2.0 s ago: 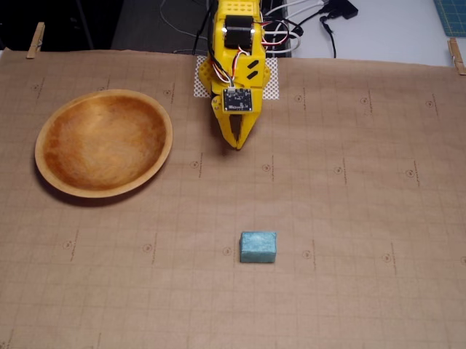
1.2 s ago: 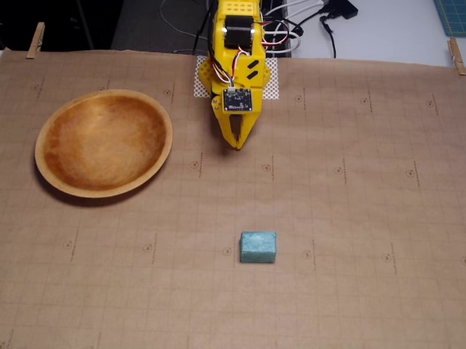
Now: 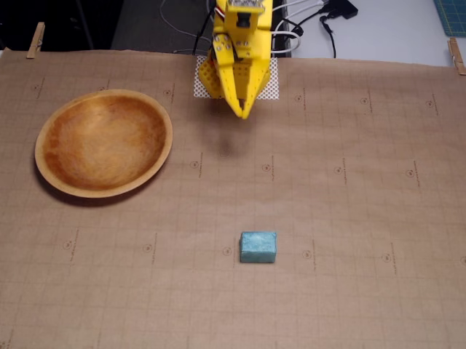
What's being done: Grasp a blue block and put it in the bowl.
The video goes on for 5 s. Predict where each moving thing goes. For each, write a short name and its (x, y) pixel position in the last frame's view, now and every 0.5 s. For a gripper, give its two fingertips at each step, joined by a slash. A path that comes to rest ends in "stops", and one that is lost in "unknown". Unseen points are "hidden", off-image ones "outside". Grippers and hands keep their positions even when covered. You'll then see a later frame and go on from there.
blue block: (258, 247) (258, 247) (258, 247) (258, 247) (258, 247) (258, 247) (258, 247) (258, 247) (259, 248) (259, 249) (264, 230)
gripper: (241, 118)/(241, 118) (218, 120)/(218, 120) (254, 194)/(221, 194) (268, 222)/(204, 225) (280, 235)/(216, 242) (285, 239)/(223, 248) (279, 251)/(218, 254) (276, 245)/(217, 247) (276, 246)/(224, 247) (273, 249)/(245, 249) (275, 244)/(248, 245)

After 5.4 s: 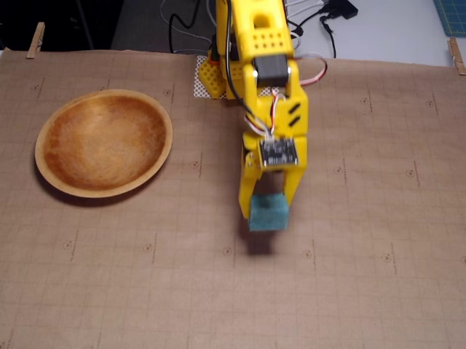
blue block: (269, 212) (219, 167) (151, 129) (106, 112) (96, 120) (94, 132) (91, 138) (89, 145) (91, 149) (97, 151) (98, 152)
gripper: (281, 218)/(251, 219) (243, 171)/(213, 169) (155, 141)/(129, 129) (117, 121)/(96, 105) (110, 130)/(93, 114) (111, 157)/(95, 142) (112, 171)/(96, 156) (100, 158)/(88, 142) (101, 159)/(85, 139) (106, 154)/(87, 130) (111, 131)/(78, 93)

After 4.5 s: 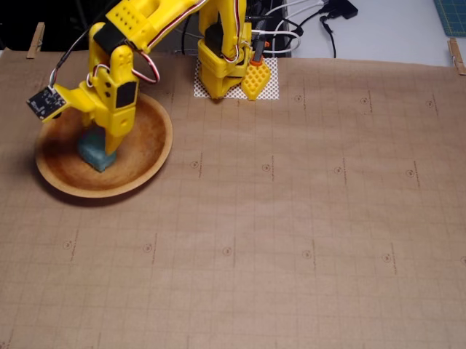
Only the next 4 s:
gripper: (106, 154)/(87, 130) (111, 131)/(78, 93) (113, 104)/(70, 64) (187, 87)/(119, 64) (246, 82)/(175, 79) (236, 100)/(218, 98) (233, 128)/(233, 128) (232, 155)/(232, 155) (231, 161)/(231, 161)

